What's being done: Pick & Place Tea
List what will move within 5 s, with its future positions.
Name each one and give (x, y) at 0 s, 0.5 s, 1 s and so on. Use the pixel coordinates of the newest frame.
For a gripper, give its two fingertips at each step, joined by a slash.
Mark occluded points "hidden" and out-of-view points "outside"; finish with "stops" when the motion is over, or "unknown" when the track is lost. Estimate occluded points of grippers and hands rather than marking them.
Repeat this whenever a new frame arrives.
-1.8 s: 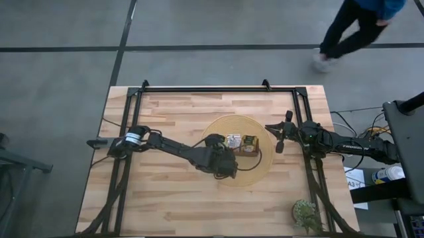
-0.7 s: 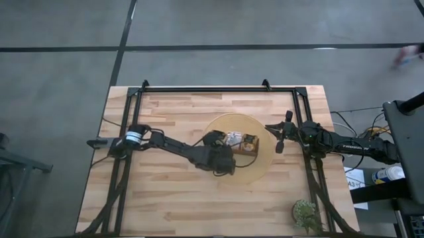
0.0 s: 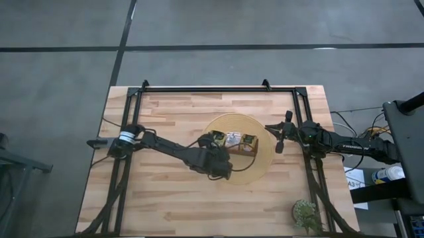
robot's left gripper: (218, 149)/(218, 149) (214, 141)/(214, 141) (221, 147)/(221, 147) (222, 154)/(222, 154) (222, 158)/(222, 158) (219, 159)/(220, 162) (217, 159)/(217, 166) (185, 130)/(190, 136) (185, 133)/(187, 141) (184, 127)/(185, 134) (171, 120)/(173, 126)
robot's right gripper: (265, 128)/(265, 127) (265, 128)/(265, 127) (265, 128)/(265, 127) (265, 128)/(265, 127) (265, 128)/(265, 127) (265, 128)/(265, 127) (265, 125)/(265, 124) (271, 119)/(271, 118) (255, 129)/(255, 128) (241, 138)/(241, 137) (241, 164)/(241, 163)

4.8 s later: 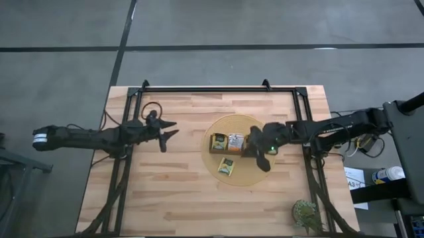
robot's left gripper: (176, 122)/(179, 128) (166, 120)/(168, 126) stops
robot's right gripper: (241, 155)/(241, 154) (236, 170)/(236, 169) (228, 176)/(228, 175) (229, 181)/(226, 173) (227, 177)/(226, 169) (225, 169)/(225, 168) (225, 171)/(225, 171) (226, 173)/(225, 172) (227, 178)/(224, 169) (226, 179)/(224, 170) (228, 172)/(228, 164)

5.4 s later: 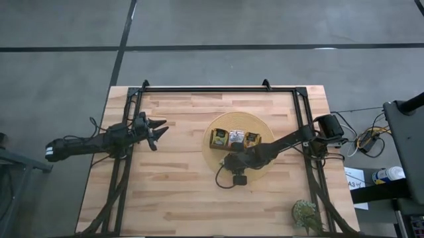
robot's right gripper: (228, 168)/(228, 164) (226, 168)/(226, 168) (222, 171)/(222, 171) (220, 174)/(218, 165) (221, 172)/(221, 162) (217, 173)/(216, 166) (214, 171)/(214, 171) (213, 155)/(213, 154) (215, 141)/(215, 140) (216, 140)/(215, 139) (215, 142)/(212, 137)

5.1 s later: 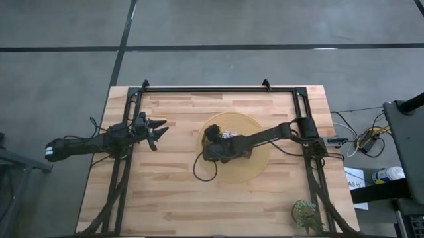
wooden tea organizer box: (228, 143) (228, 144) (228, 144) (228, 144) (228, 145) (230, 147) (231, 149) (231, 149) (232, 150) stops
round woven placemat: (233, 147) (233, 148) (233, 148) (233, 148) (233, 149) (235, 151) (236, 153) stops
robot's right gripper: (214, 143)/(211, 137) (214, 143)/(211, 134) (213, 145)/(211, 140) (211, 143)/(211, 143) (212, 145)/(212, 145) (215, 152)/(215, 152) (216, 147)/(216, 147) (231, 152)/(231, 152) (246, 150)/(246, 150) (251, 156)/(251, 156) (251, 154)/(251, 154)

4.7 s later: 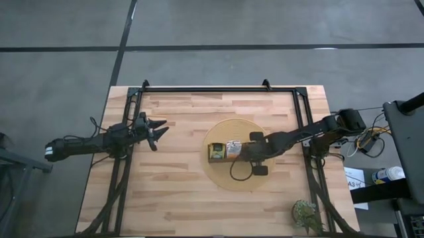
robot's right gripper: (251, 156)/(251, 156) (250, 150)/(250, 150) (249, 139)/(249, 139) (250, 142)/(250, 142) (242, 136)/(242, 136) (218, 143)/(218, 143) (216, 145)/(216, 145) (216, 147)/(216, 147) (216, 146)/(216, 146) (216, 149)/(216, 149) (216, 158)/(216, 158)

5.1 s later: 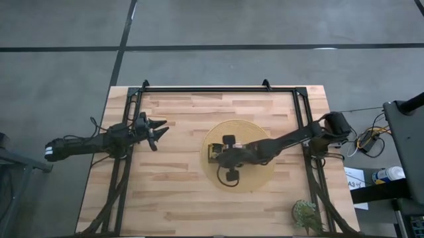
robot's right gripper: (216, 158)/(216, 158) (214, 157)/(214, 157) (214, 160)/(214, 160) (216, 159)/(216, 159) (231, 153)/(231, 153) (261, 134)/(261, 134) (275, 126)/(275, 126) (270, 130)/(270, 130) (267, 132)/(267, 132) stops

